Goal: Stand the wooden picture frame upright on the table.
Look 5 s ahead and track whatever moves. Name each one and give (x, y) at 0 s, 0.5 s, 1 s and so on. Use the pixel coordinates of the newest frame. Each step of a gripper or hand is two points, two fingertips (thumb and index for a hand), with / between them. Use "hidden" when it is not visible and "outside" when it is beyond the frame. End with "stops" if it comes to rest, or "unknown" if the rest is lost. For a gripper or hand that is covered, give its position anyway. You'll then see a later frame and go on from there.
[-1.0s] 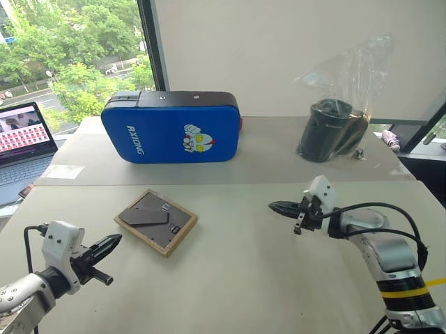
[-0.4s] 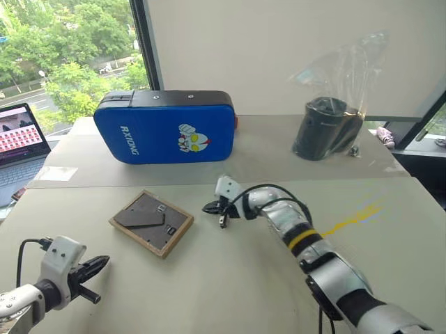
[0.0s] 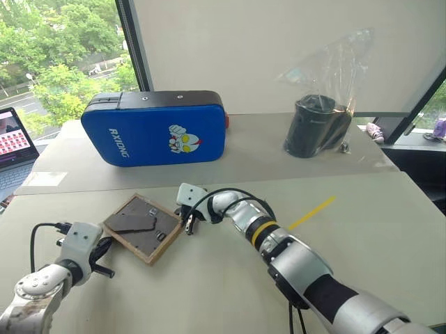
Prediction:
wooden picture frame: (144, 228) (180, 219) (203, 229) (207, 231) (211, 229) (213, 229) (206, 230) (207, 231) (207, 233) (209, 234) (210, 235)
left gripper: (111, 237)/(112, 240) (157, 223)/(157, 225) (178, 227)/(178, 229) (178, 235)/(179, 237) (173, 217)/(172, 241) (194, 221)/(193, 241) (200, 232)/(197, 242) (199, 233)/(196, 243) (198, 234)/(196, 244) (201, 236)/(198, 245) (204, 237)/(200, 246)
right gripper: (175, 211)/(176, 213) (203, 215)/(203, 218) (234, 235)/(235, 237) (233, 230)/(234, 232) (237, 230)/(238, 232) (238, 231)/(239, 233) (229, 224)/(230, 226) (198, 202)/(198, 205) (198, 221)/(192, 231) (239, 216)/(234, 236) (280, 210)/(276, 241)

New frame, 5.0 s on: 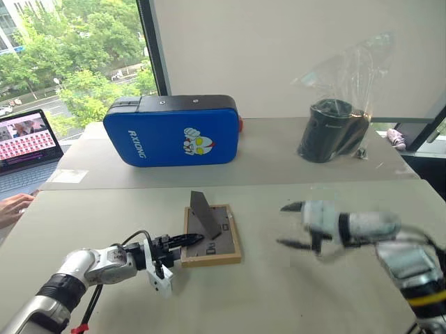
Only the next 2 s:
wooden picture frame: (210, 235) (207, 231) (203, 229) (237, 192) (241, 205)
left gripper: (204, 237)/(200, 246) (201, 232)/(198, 242) (203, 226)/(199, 239) (155, 203)/(174, 230) (164, 209)/(185, 235)
right gripper: (280, 210)/(276, 241) (215, 221)/(220, 253) (214, 229)/(217, 242) (245, 186)/(245, 202) (255, 191)/(253, 198)
human hand: (21, 200)/(35, 197) (14, 194)/(26, 193) outside outside outside

